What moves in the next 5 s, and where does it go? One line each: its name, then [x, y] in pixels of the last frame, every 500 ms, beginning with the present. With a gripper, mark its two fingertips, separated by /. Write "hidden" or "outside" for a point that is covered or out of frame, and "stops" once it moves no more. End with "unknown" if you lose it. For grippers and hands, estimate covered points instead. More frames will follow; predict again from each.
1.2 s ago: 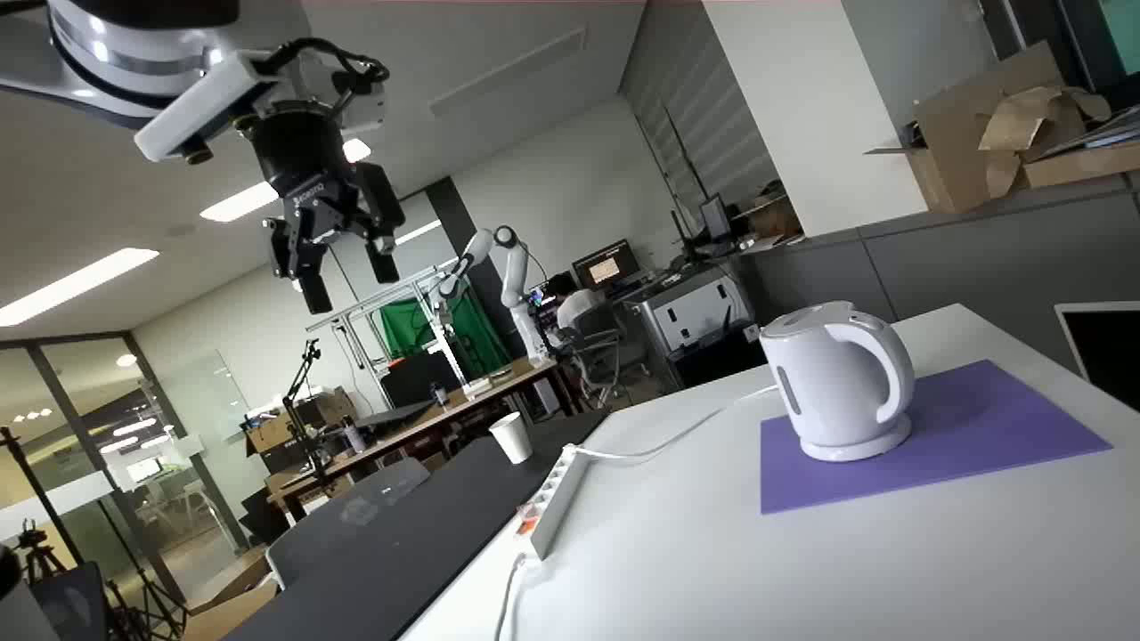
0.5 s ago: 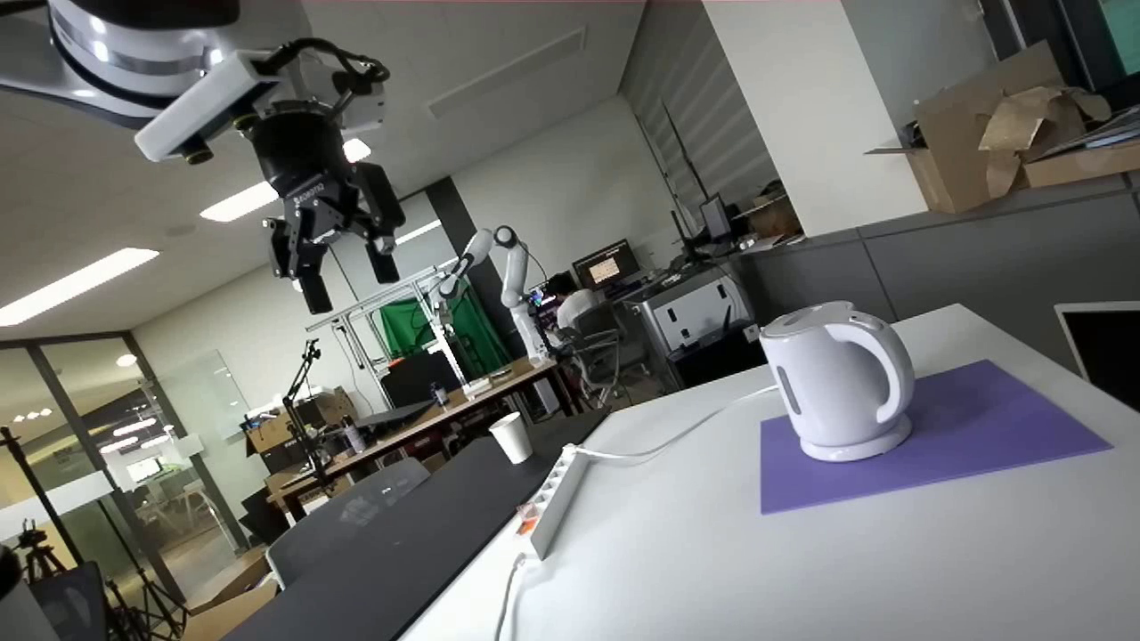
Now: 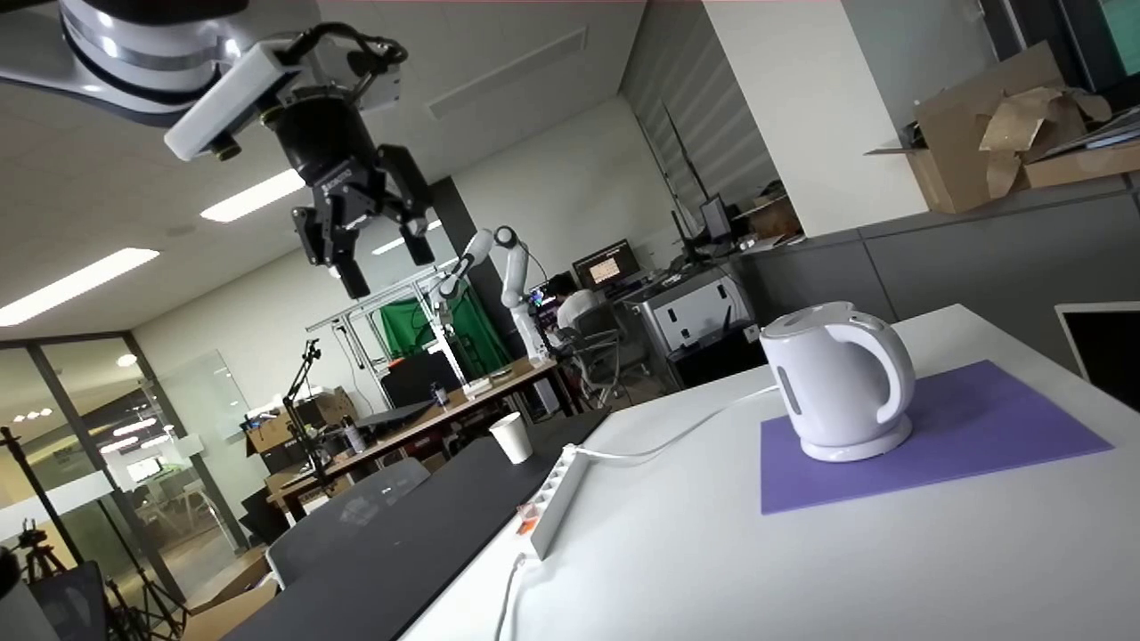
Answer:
gripper: [423, 265]/[363, 296] [610, 161]/[546, 208] [783, 87]/[705, 154] [828, 75]/[746, 148] [829, 75]/[746, 147] [833, 80]/[750, 150] [900, 89]/[815, 135] [944, 203]/[896, 213] [912, 290]/[910, 289] [911, 297]/[911, 297] [911, 303]/[910, 303]

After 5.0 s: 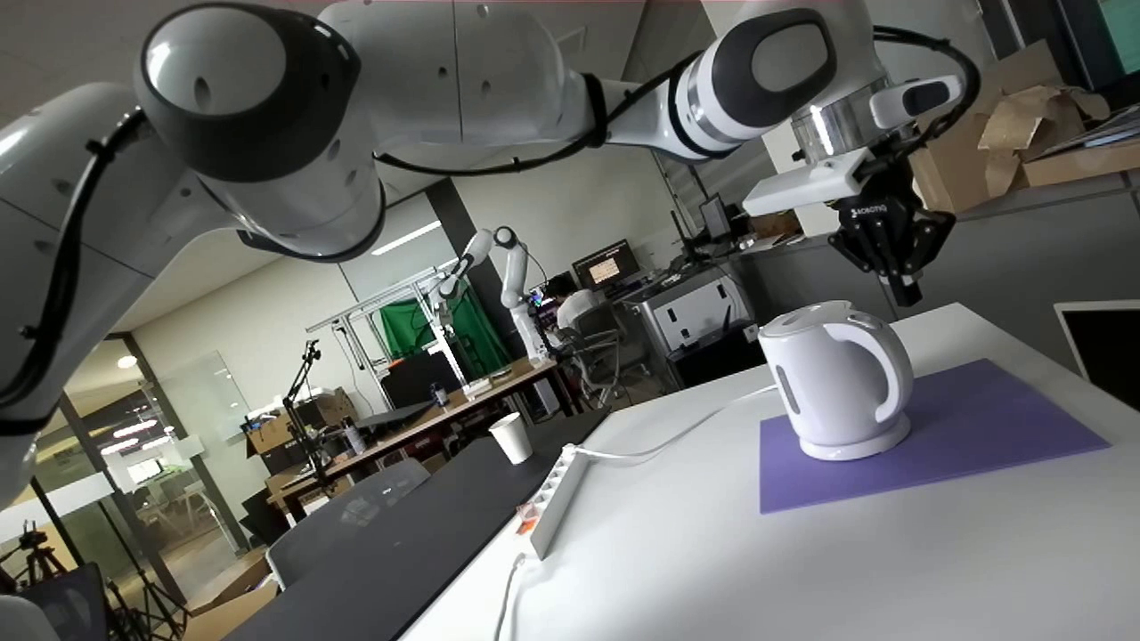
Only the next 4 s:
gripper: [911, 303]/[910, 303] [896, 323]/[896, 323] [882, 325]/[881, 325] [875, 323]/[875, 323] [874, 322]/[873, 322] [880, 327]/[879, 327] [890, 334]/[889, 334] [863, 289]/[863, 289] [844, 267]/[835, 268]

